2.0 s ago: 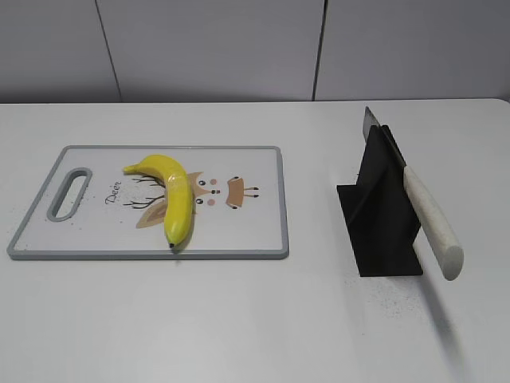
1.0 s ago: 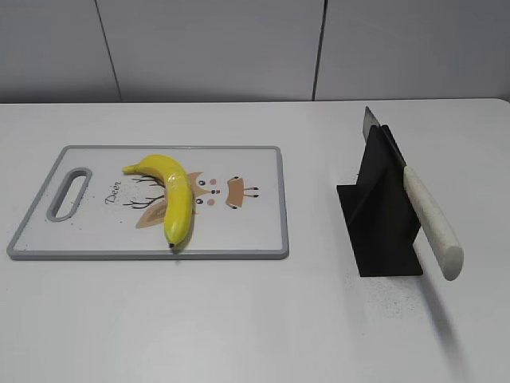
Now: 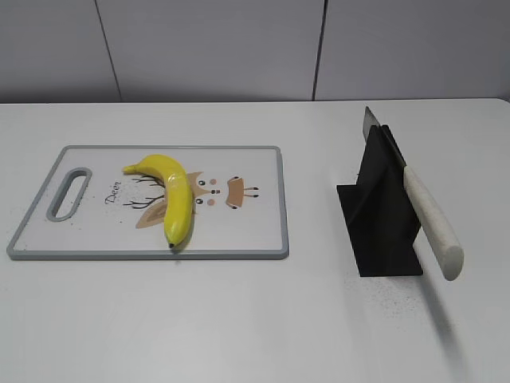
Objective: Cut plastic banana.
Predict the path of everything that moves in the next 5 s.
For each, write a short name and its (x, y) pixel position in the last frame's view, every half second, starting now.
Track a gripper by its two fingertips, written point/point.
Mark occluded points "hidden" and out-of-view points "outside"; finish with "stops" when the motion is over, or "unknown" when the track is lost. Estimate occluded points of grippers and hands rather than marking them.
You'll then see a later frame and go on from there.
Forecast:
white-handled knife: (408, 184) (408, 184) (408, 184) (408, 184) (408, 184) (408, 184) (408, 184) (408, 184) (410, 178) (416, 157) (423, 125)
robot's right gripper: outside outside outside (488, 127)/outside (424, 176)/(480, 176) (415, 233)/(468, 234) (408, 245)/(451, 245) (410, 255)/(443, 254) (417, 239)/(434, 240) (424, 215)/(441, 215) (435, 186)/(453, 186)

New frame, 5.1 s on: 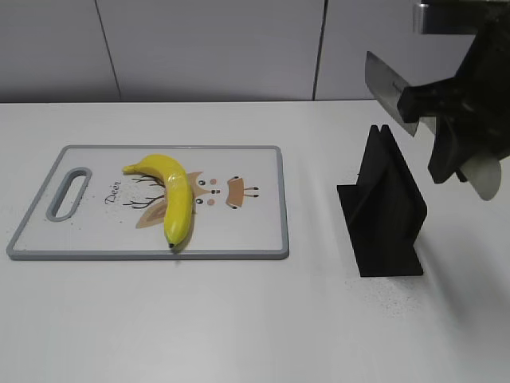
white-handled knife: (425, 120) (389, 52) (329, 55) (269, 78) (207, 140) (158, 119) (173, 123) (173, 123) (177, 122) (189, 133) (200, 142)
robot's left gripper: outside outside outside outside outside/(2, 106) (75, 97)/(71, 144) (78, 110)/(73, 153) (81, 122)/(76, 160) (82, 131)/(82, 132) (109, 149)/(109, 149) (132, 147)/(132, 147)
robot's right gripper: (435, 174)/(453, 175) (434, 97)/(448, 92) (407, 110)/(410, 99) (362, 112)/(363, 102) (304, 161)/(302, 151) (254, 132)/(253, 122) (270, 130)/(267, 120) (265, 131)/(264, 121) (266, 128)/(264, 118) (265, 138)/(264, 129) (273, 144)/(273, 137)

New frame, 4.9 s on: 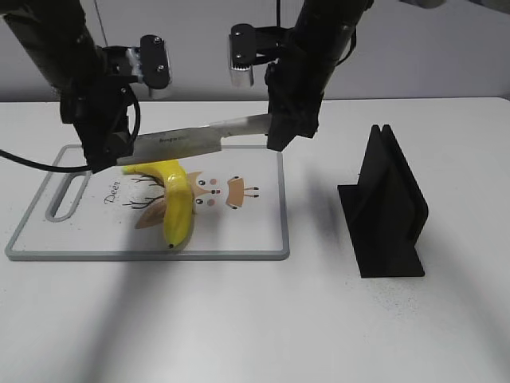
white-handled knife: (199, 139) (202, 159) (203, 168) (200, 154) (196, 132) (196, 113) (213, 86) (270, 42) (328, 7) (397, 68) (438, 114)
robot's left gripper: (129, 150)/(129, 150) (136, 164)/(136, 164) (143, 182)/(143, 183) (142, 177)/(142, 178) (128, 126)/(128, 126) (140, 97)/(146, 131) (79, 21)/(105, 62) outside/(3, 39) outside outside outside
robot's right gripper: (273, 145)/(272, 137) (270, 160)/(269, 152) (272, 178)/(271, 171) (271, 172)/(271, 165) (269, 125)/(269, 117) (264, 123)/(265, 116) (275, 104)/(277, 97) (298, 45)/(307, 39) (353, 36)/(367, 35) (427, 125)/(444, 124) (468, 180)/(487, 181)

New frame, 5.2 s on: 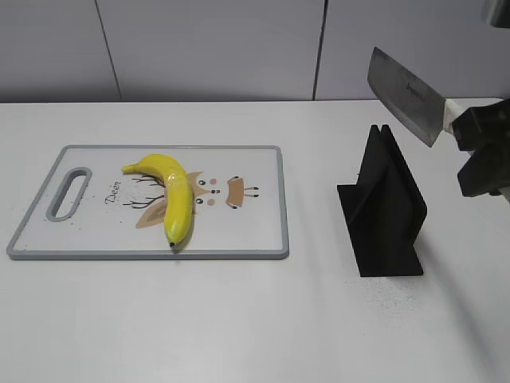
white-handled knife: (446, 126) (442, 134) (429, 147) (417, 163) (408, 174) stops
robot's right gripper: (469, 184)/(487, 185) (458, 180)/(476, 181) (440, 192)/(458, 193) (425, 216)/(441, 217) (417, 228)/(433, 228) (393, 224)/(461, 225) (442, 129)/outside outside outside outside outside

